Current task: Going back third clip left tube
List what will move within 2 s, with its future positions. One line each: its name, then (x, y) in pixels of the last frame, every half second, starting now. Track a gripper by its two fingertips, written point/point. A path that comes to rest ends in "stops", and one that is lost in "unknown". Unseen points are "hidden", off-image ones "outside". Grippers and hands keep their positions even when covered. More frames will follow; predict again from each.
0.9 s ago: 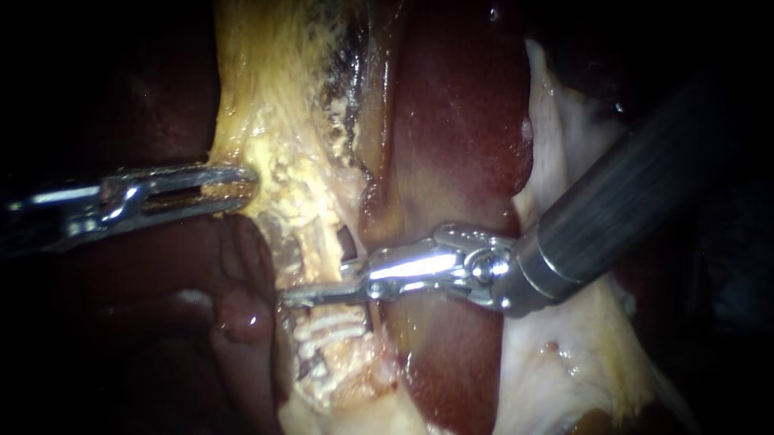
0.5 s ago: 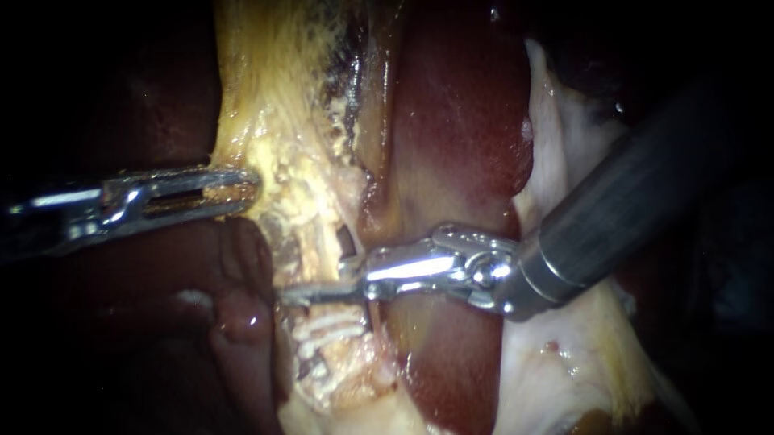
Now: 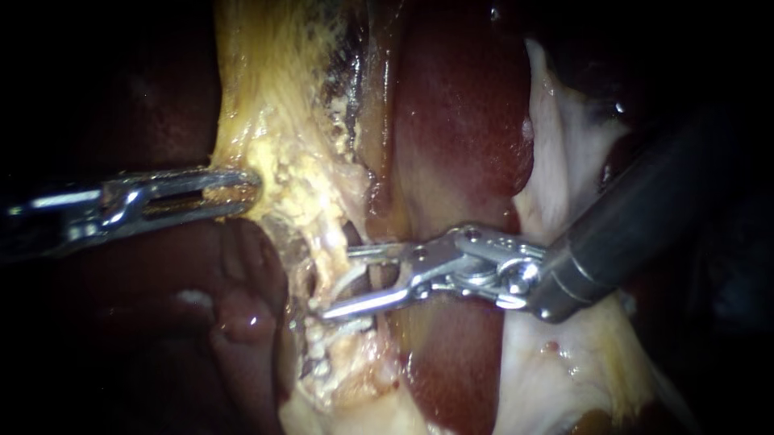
white surgical clip: (337, 285) (331, 275) (330, 274) (340, 272) (352, 268)
yellowish gallbladder with tubes: (304, 158) (304, 158) (304, 158) (324, 157) (341, 155)
left gripper: (260, 180)/(258, 199) (260, 180)/(258, 199) (260, 180)/(258, 199) (305, 177)/(302, 195) (333, 170)/(331, 187)
right gripper: (321, 314)/(317, 254) (383, 296)/(376, 228) (432, 288)/(418, 209) (456, 285)/(439, 199) (457, 288)/(440, 199)

